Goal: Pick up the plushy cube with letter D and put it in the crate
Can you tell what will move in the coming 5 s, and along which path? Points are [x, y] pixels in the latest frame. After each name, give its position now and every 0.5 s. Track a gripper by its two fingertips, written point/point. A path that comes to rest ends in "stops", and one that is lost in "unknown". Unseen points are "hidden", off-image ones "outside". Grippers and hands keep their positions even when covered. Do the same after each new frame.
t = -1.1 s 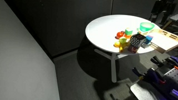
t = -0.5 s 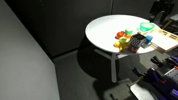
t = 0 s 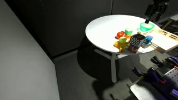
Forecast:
black patterned plush cube with letter D: [138, 41] [138, 41] [138, 41] [138, 41] [138, 41] [138, 41] [138, 41] [139, 41] [138, 39] [140, 35] [143, 29]
gripper: [156, 22]/[147, 23] [151, 24]/[142, 27] [148, 28]/[140, 32] [147, 30]/[139, 34] [145, 32]/[138, 37] [146, 34]/[139, 38] [147, 34]/[139, 39] [145, 36]/[140, 39] [143, 34]/[142, 34] [143, 30]/[143, 30] [148, 24]/[148, 24]

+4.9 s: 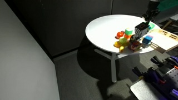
black patterned plush cube with letter D: [142, 30] [150, 25] [157, 23] [163, 24] [167, 29] [167, 32] [163, 37] [162, 40] stops
gripper: [147, 25]/[147, 25] [155, 19]/[155, 19] [165, 17]/[164, 17] [170, 18]/[170, 18] [172, 24]/[172, 24] [173, 27]/[172, 27] [175, 27]/[169, 29] [174, 20]/[162, 23] [168, 18]/[156, 21] [168, 17]/[156, 20] [169, 15]/[159, 18]

